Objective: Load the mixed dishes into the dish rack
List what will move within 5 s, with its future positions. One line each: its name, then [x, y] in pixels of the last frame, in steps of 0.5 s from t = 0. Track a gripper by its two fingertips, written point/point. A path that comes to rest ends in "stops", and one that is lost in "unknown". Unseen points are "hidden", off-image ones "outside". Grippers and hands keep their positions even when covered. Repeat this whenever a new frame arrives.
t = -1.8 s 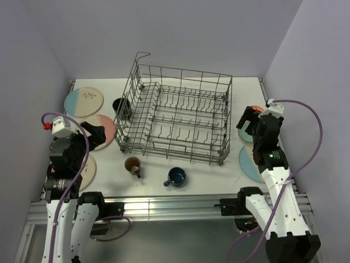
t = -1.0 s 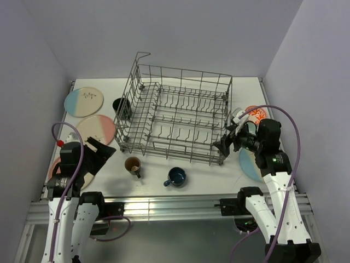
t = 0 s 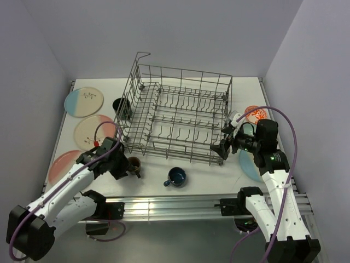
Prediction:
brown mug: [133, 166] [135, 168] [140, 167] [149, 151] [168, 119] [184, 107] [188, 104] [191, 102] [192, 99] [189, 94] [169, 82]
robot's left gripper: [127, 174]/[133, 168] [129, 172]/[130, 171] [130, 169]/[131, 169] [144, 158]/[145, 158] [163, 111]/[164, 111] [183, 106]/[183, 105] [189, 105]/[190, 105] [190, 103]/[190, 103] [187, 105]/[189, 102] [159, 103]/[167, 100] [122, 104]/[139, 101]
robot's right gripper: [211, 146]/[221, 131] [210, 148]/[220, 132] [208, 151]/[216, 134] [204, 150]/[208, 134] [199, 140]/[199, 128] [189, 123]/[190, 118] [185, 118]/[185, 114] [184, 114]/[184, 114] [186, 112]/[186, 112] [186, 106]/[186, 106] [168, 95]/[169, 94]

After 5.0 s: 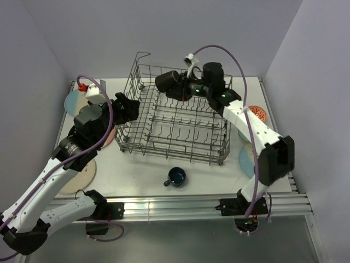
brown mug: [167, 82] [150, 78] [145, 82] [145, 85] [144, 87] [143, 88] [144, 90] [144, 90] [143, 91] stops
robot's left gripper: [120, 104]/[138, 101] [106, 108]/[127, 103] [104, 109]/[123, 104] [104, 110]/[123, 105] [105, 113]/[123, 106] [103, 115]/[121, 108] [102, 116]/[120, 109] [100, 118]/[118, 111] [98, 121]/[116, 113] stops
robot's right gripper: [166, 94]/[167, 93] [150, 89]/[151, 88] [144, 92]/[146, 92] [144, 94]/[146, 94] [143, 96]/[145, 96] [143, 99]/[145, 99] stops

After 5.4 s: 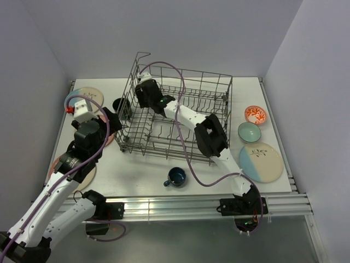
dark green mug: [122, 108] [122, 108] [122, 108] [122, 108] [116, 105] [107, 101] [93, 75] [125, 69] [154, 77] [156, 79] [156, 80]
robot's left gripper: [98, 122]/[116, 114] [89, 105]/[104, 95] [103, 111]/[110, 101] [112, 109]/[120, 102] [115, 112]/[117, 111] [105, 108]/[106, 108] [83, 79]/[83, 78] [132, 70]/[132, 70] [153, 80]/[153, 80] [155, 84]/[155, 83] [156, 84]/[156, 83]
robot's right gripper: [141, 101]/[149, 98] [140, 97]/[148, 90] [156, 102]/[161, 93] [174, 109]/[177, 102] [177, 111]/[180, 104] [178, 114]/[181, 107] [178, 113]/[181, 107] [162, 90]/[165, 87] [161, 96]/[160, 98] [159, 96]/[158, 97] [158, 97]/[157, 97]

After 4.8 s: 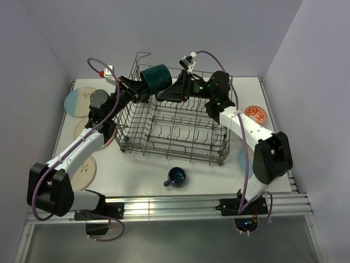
dark green mug: [156, 79] [156, 82] [157, 79] [157, 76] [147, 82] [142, 92] [140, 97] [141, 101] [139, 103] stops
robot's left gripper: [155, 84]/[156, 83] [158, 88]/[158, 86] [154, 93]/[157, 88] [129, 94]/[138, 90] [97, 104]/[113, 99] [93, 118]/[109, 110] [93, 123]/[109, 114] [94, 124]/[110, 115] stops
robot's right gripper: [158, 96]/[157, 97] [158, 98]/[158, 99] [160, 98]/[160, 98] [161, 93]/[161, 93] [148, 99]/[150, 99] [145, 105]/[147, 105] [143, 109]/[145, 109] [143, 114]/[145, 113] [141, 115]/[143, 115] stops

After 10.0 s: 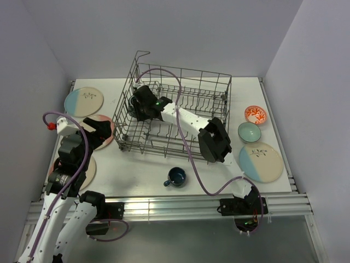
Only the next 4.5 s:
robot's left gripper: [94, 131]/[108, 121] [95, 131]/[108, 121] [95, 131]/[108, 121] [97, 128]/[112, 118] [102, 118]/[118, 110] [102, 114]/[118, 107] [104, 112]/[120, 106] [104, 111]/[120, 105] [105, 112]/[120, 106] [109, 111]/[124, 106]
robot's right gripper: [138, 118]/[144, 116] [136, 116]/[145, 113] [137, 118]/[147, 114] [143, 101]/[152, 101] [138, 103]/[145, 104] [138, 101]/[146, 102] [139, 104]/[146, 104] [139, 114]/[146, 113] [139, 109]/[146, 107] [137, 103]/[145, 101]

